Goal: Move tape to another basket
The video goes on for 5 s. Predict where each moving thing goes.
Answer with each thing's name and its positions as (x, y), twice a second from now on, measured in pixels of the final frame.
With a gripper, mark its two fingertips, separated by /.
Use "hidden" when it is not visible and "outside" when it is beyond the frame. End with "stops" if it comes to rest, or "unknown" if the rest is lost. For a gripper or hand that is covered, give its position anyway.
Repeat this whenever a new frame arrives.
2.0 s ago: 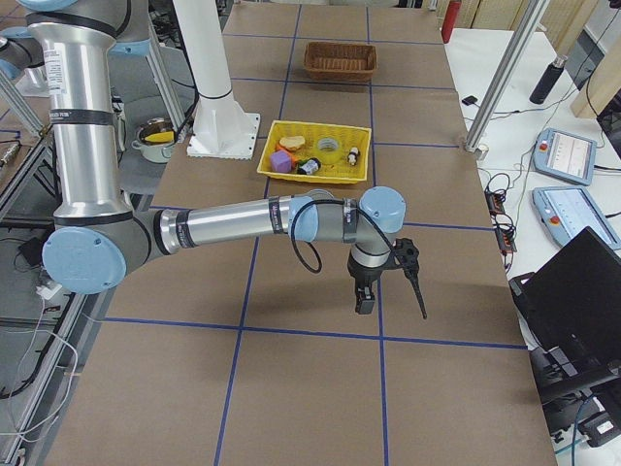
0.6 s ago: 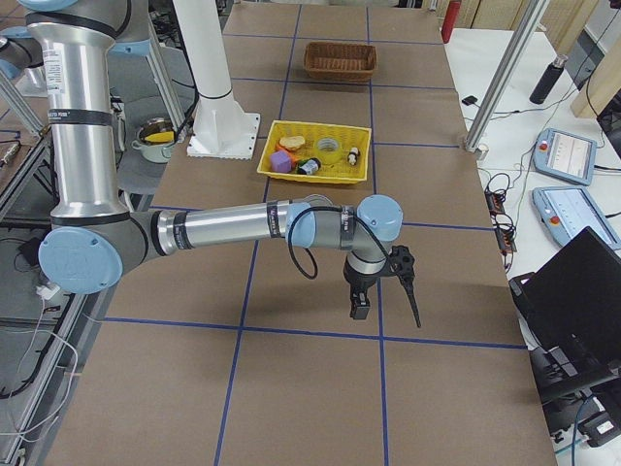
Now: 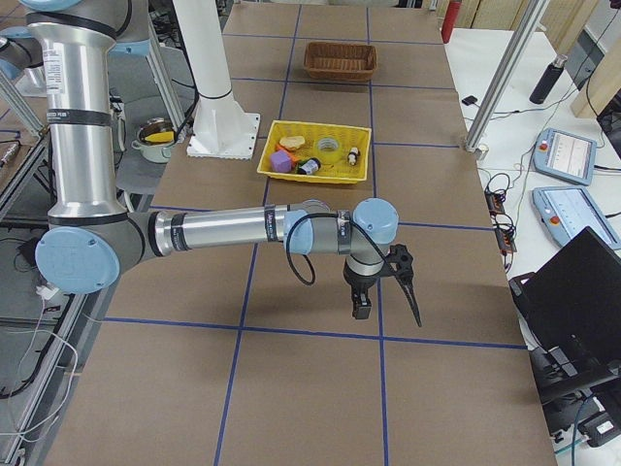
yellow tape roll: (329, 149) (329, 149) (329, 149) (329, 149) (329, 149) (329, 149) (329, 149) (329, 149) (329, 149) (328, 145) (329, 136)
robot's right gripper: (351, 281)/(356, 314) (349, 276)/(355, 308) (349, 251)/(358, 280) (358, 180)/(366, 204) (345, 145)/(353, 164) (339, 138)/(347, 157) (334, 144)/(341, 162) (330, 147)/(337, 163) (327, 148)/(333, 164) (327, 155)/(329, 160) (330, 144)/(332, 148)

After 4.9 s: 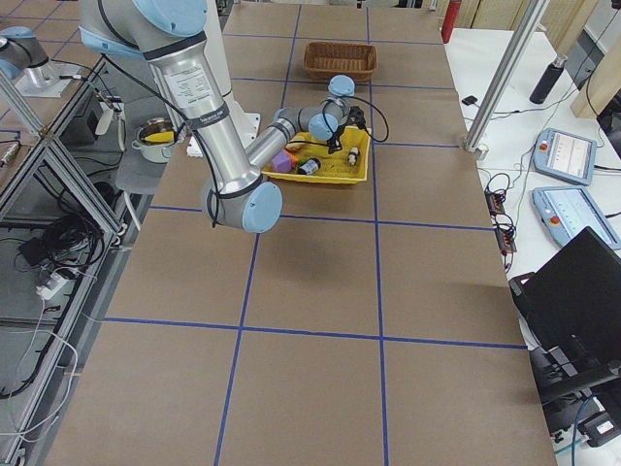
yellow tape roll: (327, 141) (337, 123) (341, 106) (342, 90) (343, 75) (342, 70) (340, 66) (334, 63) (328, 60) (322, 57) (320, 59)
robot's left gripper: (362, 5)/(357, 12) (362, 9)/(357, 14) (366, 26)/(361, 28) (368, 46)/(368, 47) (372, 61)/(370, 59) (360, 62)/(366, 52) (346, 61)/(356, 44) (339, 56)/(351, 35) (336, 55)/(348, 34) (326, 59)/(339, 39) (320, 58)/(335, 40)
robot's right gripper: (328, 148)/(330, 152) (335, 130)/(335, 135) (338, 110)/(337, 115) (340, 96)/(339, 102) (341, 89)/(339, 95) (341, 85)/(340, 91) (338, 78)/(337, 83) (334, 76)/(332, 81) (325, 73)/(323, 78) (319, 67)/(316, 72) (317, 69)/(315, 74)

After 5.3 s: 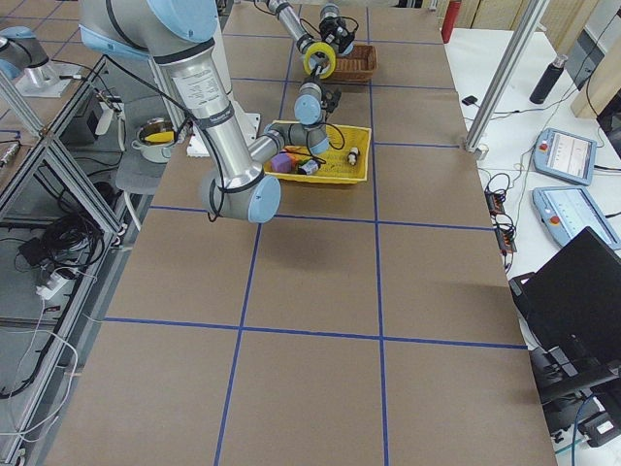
yellow tape roll: (319, 60) (319, 59) (319, 58) (326, 57) (339, 56) (351, 52) (362, 41) (374, 30) (367, 35) (355, 46) (346, 55)
robot's left gripper: (321, 57)/(336, 38) (321, 55)/(335, 38) (324, 52)/(330, 44) (325, 51)/(329, 47) (330, 51)/(333, 46) (356, 51)/(357, 46) (378, 46)/(378, 44) (379, 32)/(380, 32) (362, 40)/(362, 42) (348, 57)/(349, 60) (346, 61)/(346, 63)
robot's right gripper: (315, 70)/(313, 75) (311, 68)/(309, 73) (312, 66)/(309, 72) (320, 57)/(311, 77) (332, 70)/(324, 93) (350, 109)/(350, 134) (362, 174)/(368, 201) (375, 224)/(385, 251) (377, 256)/(390, 283) (366, 254)/(377, 281) (362, 249)/(373, 277)

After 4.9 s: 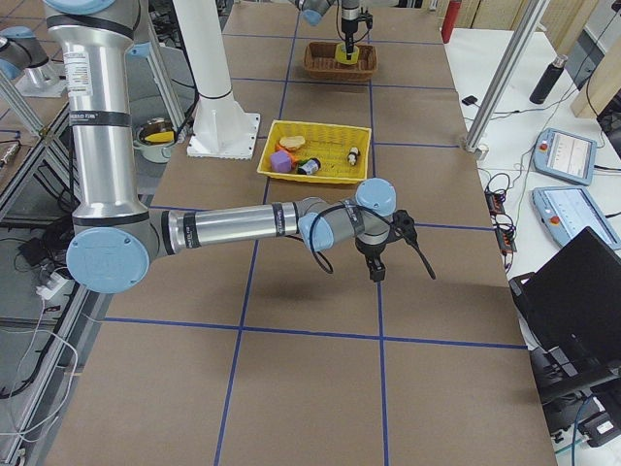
robot's left gripper: (346, 60)/(347, 62) (345, 63)/(345, 65) (346, 63)/(346, 67) (349, 53)/(349, 59) (356, 26)/(352, 35) (361, 3)/(358, 11) outside/(357, 4) outside stops
robot's right gripper: (363, 249)/(373, 277) (362, 249)/(372, 277) (362, 247)/(372, 275) (362, 239)/(372, 267) (362, 240)/(373, 269) (363, 248)/(373, 278) (361, 251)/(370, 281) (360, 251)/(370, 281) (361, 253)/(371, 283) (359, 255)/(369, 285) (357, 257)/(366, 287)

